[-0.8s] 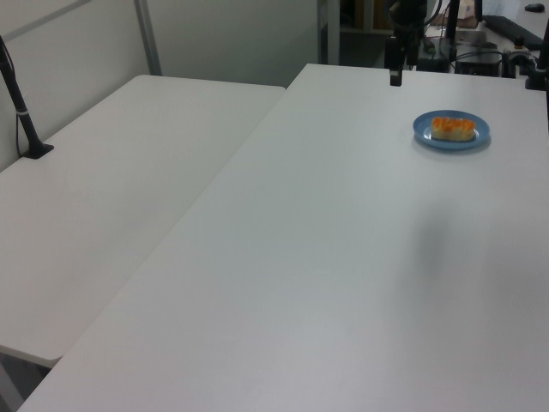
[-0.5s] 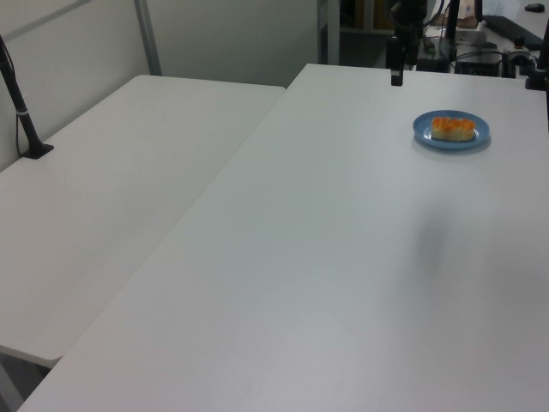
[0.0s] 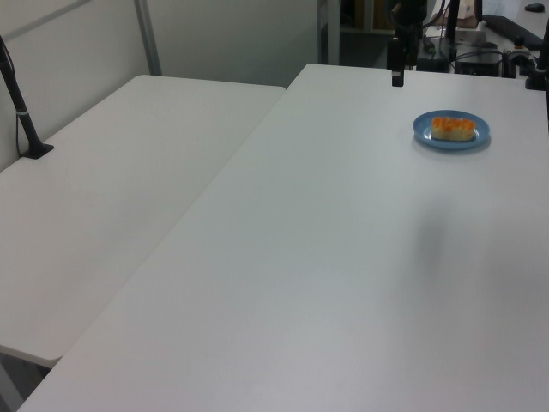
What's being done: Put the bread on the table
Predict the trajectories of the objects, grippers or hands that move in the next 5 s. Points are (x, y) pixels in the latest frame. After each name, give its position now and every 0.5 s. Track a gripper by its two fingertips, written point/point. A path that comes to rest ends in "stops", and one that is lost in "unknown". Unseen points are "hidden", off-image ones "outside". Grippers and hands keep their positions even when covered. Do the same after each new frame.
orange-topped bread roll: (453, 130) (453, 130) (453, 130) (453, 130) (453, 130) (453, 131) (454, 126) (427, 136) (407, 160) (399, 194) (397, 199)
gripper: (411, 66)/(398, 86) (417, 58)/(408, 77) (452, 66)/(445, 81) (457, 99)/(450, 116) (456, 110)/(451, 126) (453, 123)/(450, 138) (454, 126)/(452, 134) (430, 122)/(428, 131) (404, 165)/(402, 177) (401, 176)/(397, 200) (377, 149)/(371, 174)

